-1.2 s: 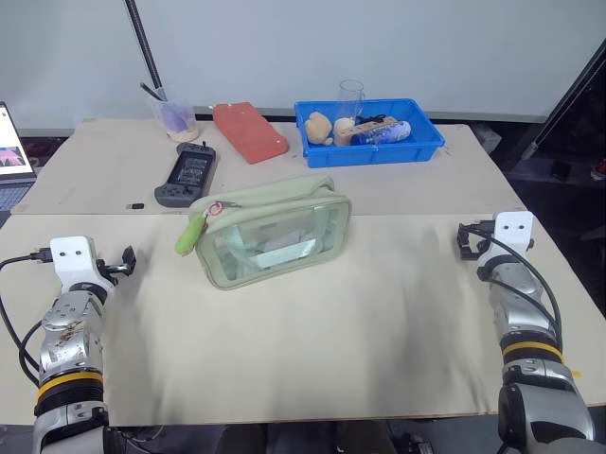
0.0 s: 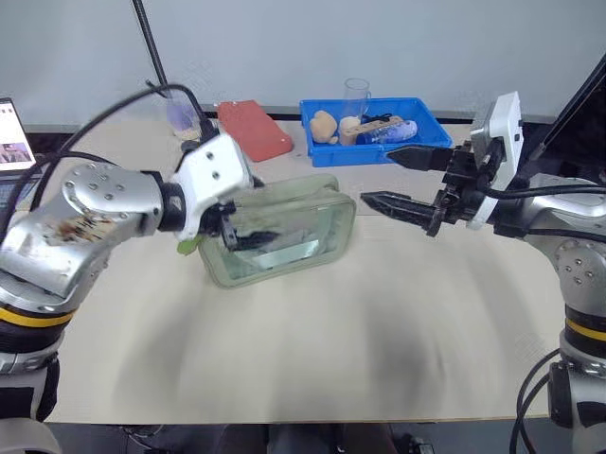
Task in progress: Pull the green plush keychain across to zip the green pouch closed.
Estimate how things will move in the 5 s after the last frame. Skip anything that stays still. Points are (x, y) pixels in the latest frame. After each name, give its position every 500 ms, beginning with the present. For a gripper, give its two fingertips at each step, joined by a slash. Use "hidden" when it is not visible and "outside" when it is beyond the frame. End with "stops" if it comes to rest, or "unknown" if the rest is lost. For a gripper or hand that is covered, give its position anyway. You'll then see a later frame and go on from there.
green pouch with clear window: (276, 231) (274, 229) (267, 228) (272, 234) (278, 240) (274, 240) (272, 240) (268, 239) stops
green plush keychain: (193, 236) hidden hidden hidden hidden hidden hidden (175, 220) (197, 205) (237, 196) (241, 204)
left gripper: (264, 184)/(281, 235) (257, 201)/(266, 234) (245, 208)/(249, 221) (253, 204)/(254, 231) (270, 195)/(270, 248) (287, 200)/(288, 263) (230, 201)/(243, 251) (172, 213)/(189, 236) (198, 210)/(202, 215) (224, 191)/(236, 209) (203, 191)/(225, 231)
right gripper: (384, 154)/(360, 196) (372, 163)/(351, 208) (370, 171)/(350, 217) (367, 180)/(350, 227) (364, 193)/(350, 236) (350, 217)/(341, 242) (344, 229)/(339, 236) (342, 228)/(337, 236) stops

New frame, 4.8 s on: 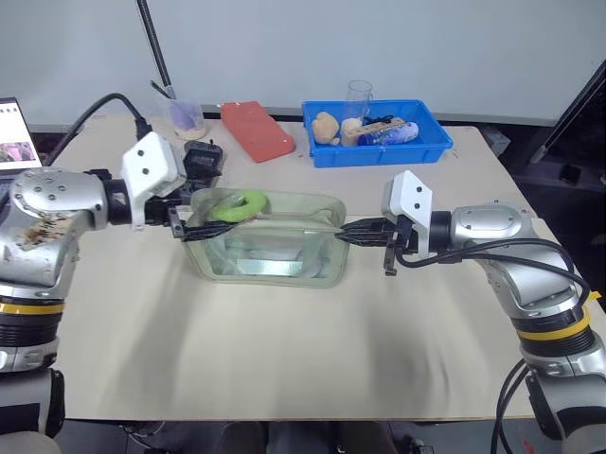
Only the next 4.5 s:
green plush keychain: (241, 205) (242, 203) (242, 200) (252, 203) (253, 208) (265, 200) (337, 181) (374, 207) (362, 244) (353, 254)
left gripper: (216, 184)/(239, 224) (185, 203)/(205, 242) (197, 222)/(202, 228) (205, 226)/(210, 234) (206, 228)/(211, 236) (205, 230)/(210, 237) (197, 229)/(202, 236) (184, 222)/(191, 232) (171, 209)/(188, 233) (155, 198)/(181, 236)
right gripper: (339, 228)/(334, 236) (339, 227)/(334, 234) (339, 221)/(334, 237) (276, 166)/(267, 223) (247, 191)/(242, 235) (258, 196)/(253, 209) (328, 178)/(323, 186) (370, 196)/(365, 204) (376, 190)/(365, 208) (384, 184)/(369, 217)

